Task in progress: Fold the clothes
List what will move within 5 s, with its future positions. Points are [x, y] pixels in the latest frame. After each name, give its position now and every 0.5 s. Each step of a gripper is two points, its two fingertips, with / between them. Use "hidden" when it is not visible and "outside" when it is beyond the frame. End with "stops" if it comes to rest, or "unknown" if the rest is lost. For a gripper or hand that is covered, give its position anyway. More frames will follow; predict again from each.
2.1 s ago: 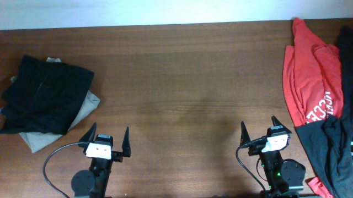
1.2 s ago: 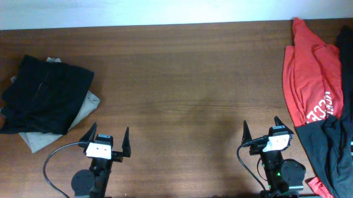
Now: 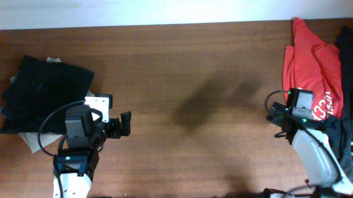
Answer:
dark green Nike T-shirt: [335, 135] [335, 135] [336, 127] [323, 106] [277, 104] [274, 106] [273, 104] [249, 84] [202, 81] [184, 79] [192, 83]
red shirt with white lettering: [316, 91] [316, 91] [315, 93] [307, 97] [287, 93] [288, 102] [288, 102] [279, 106] [253, 108] [255, 112] [287, 113]
robot's left gripper: [103, 113]/[130, 114] [103, 113]/[130, 114] [103, 113]/[130, 114] [103, 113]/[130, 114] [108, 112]/[134, 115] [186, 128]/[206, 126] [210, 121]/[213, 120] [146, 51]/[146, 51] [94, 42]/[94, 42] [92, 43]/[92, 43] [90, 51]/[90, 51]
robot's right gripper: [276, 112]/[300, 122] [293, 128]/[304, 135] [300, 132]/[300, 132] [252, 86]/[252, 86] [208, 81]/[235, 74] [289, 95]/[317, 108] [289, 95]/[317, 108] [292, 97]/[311, 107] [242, 114]/[254, 113] [215, 123]/[225, 118] [313, 122]/[326, 131]

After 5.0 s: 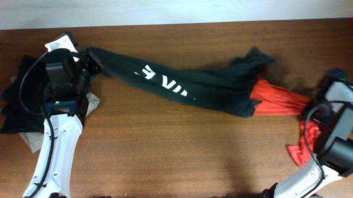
dark green Nike T-shirt: [193, 83] [179, 89] [179, 89] [182, 87] [182, 86] [177, 84] [174, 86] [168, 94] [161, 102] [160, 102] [163, 97]
red shirt with white lettering: [287, 113] [290, 114] [302, 109] [312, 112] [312, 112] [312, 112] [313, 112] [321, 115] [329, 117] [332, 118] [332, 118]
robot's left gripper: [90, 50]/[90, 50] [80, 54]/[80, 54] [82, 55]/[82, 55] [92, 36]/[92, 36] [153, 89]/[173, 85] [181, 112]/[199, 112] [174, 133]/[174, 133] [126, 133]/[126, 133] [127, 131]/[127, 131] [128, 129]/[128, 129] [131, 129]/[132, 128]
robot's right gripper: [309, 120]/[323, 128] [251, 93]/[262, 93] [300, 96]/[315, 102] [288, 73]/[310, 84] [263, 84]/[287, 91] [263, 85]/[287, 92] [263, 86]/[287, 93] [263, 96]/[267, 96] [317, 88]/[328, 99] [215, 118]/[232, 114] [289, 15]/[303, 19]

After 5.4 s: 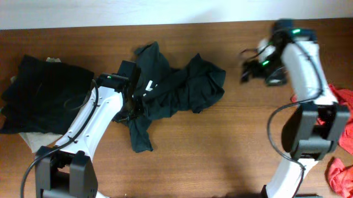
dark green Nike T-shirt: [165, 92] [165, 92] [189, 93] [185, 94] [182, 95] [178, 93] [169, 93] [172, 93] [184, 93] [182, 95] [180, 96]
robot's left gripper: [130, 119]/[133, 118] [130, 119]/[133, 118] [122, 121]/[140, 118] [132, 131]/[132, 131] [114, 119]/[114, 119] stops
robot's right gripper: [239, 84]/[264, 86] [191, 111]/[203, 108] [260, 62]/[276, 65] [261, 83]/[278, 85] [238, 108]/[251, 109] [253, 71]/[262, 71] [237, 91]/[252, 92] [239, 100]/[239, 100] [276, 73]/[276, 73] [251, 74]/[267, 75] [243, 104]/[259, 106]

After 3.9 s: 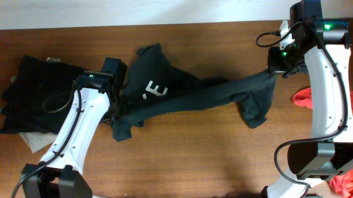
dark green Nike T-shirt: [185, 93] [183, 94] [181, 96] [180, 96] [187, 95] [198, 97] [205, 98] [205, 98] [210, 80] [196, 93] [189, 26]
robot's left gripper: [114, 118]/[114, 118] [114, 118]/[114, 118] [114, 118]/[114, 118] [114, 118]/[114, 118] [111, 122]/[126, 119] [138, 128]/[158, 127] [142, 123]/[160, 123] [153, 121]/[153, 121] [81, 63]/[81, 63] [69, 60]/[69, 60] outside
robot's right gripper: [275, 70]/[276, 70] [262, 82]/[263, 82] [247, 99]/[263, 101] [245, 104]/[246, 104] [306, 80]/[306, 80] [306, 80]/[306, 80] [306, 80]/[306, 80] [305, 80]/[305, 80] [326, 64]/[326, 64] [335, 55]/[335, 55] outside

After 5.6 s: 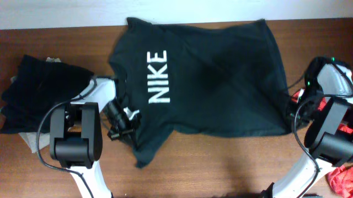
dark green Nike T-shirt: [200, 84] [199, 88] [199, 85] [198, 84] [198, 84] [199, 106] [200, 107] [200, 107] [200, 107] [200, 108] [199, 113]
robot's left gripper: [138, 147]/[138, 147] [122, 149]/[122, 149] [122, 99]/[122, 99] [122, 106]/[136, 95] [114, 126]/[129, 117] [113, 154]/[122, 149] [105, 97]/[127, 86] [128, 58]/[149, 57] [144, 65]/[144, 65] [144, 74]/[144, 74] [143, 75]/[143, 75]
robot's right gripper: [292, 132]/[292, 132] [309, 136]/[310, 136] [298, 89]/[298, 89] [282, 93]/[298, 101] [285, 112]/[287, 113] [293, 137]/[294, 137] [293, 91]/[319, 106] [284, 92]/[310, 106] [287, 82]/[310, 91] [266, 58]/[285, 63] [277, 65]/[277, 65]

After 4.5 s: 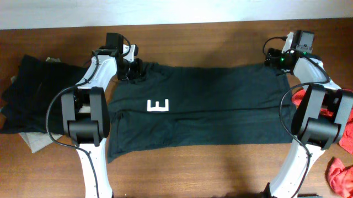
dark green Nike T-shirt: [200, 108] [199, 113] [199, 118] [199, 121] [199, 124] [200, 126] [201, 123] [182, 126] [178, 126] [178, 126] [176, 130]
robot's left gripper: [144, 74]/[144, 74] [143, 75]/[143, 75] [127, 90]/[127, 90] [124, 111]/[124, 111] [123, 135]/[127, 133] [123, 128]/[128, 126] [123, 127]/[128, 126] [124, 125]/[129, 123] [124, 125]/[129, 123] [119, 128]/[137, 123] [120, 129]/[138, 124]
robot's right gripper: [266, 58]/[285, 63] [277, 65]/[277, 65] [299, 86]/[299, 86] [301, 108]/[301, 108] [298, 109]/[308, 112] [289, 115]/[307, 123] [290, 121]/[290, 121] [241, 105]/[241, 105] [198, 111]/[212, 108] [221, 106]/[239, 102] [195, 126]/[209, 122]

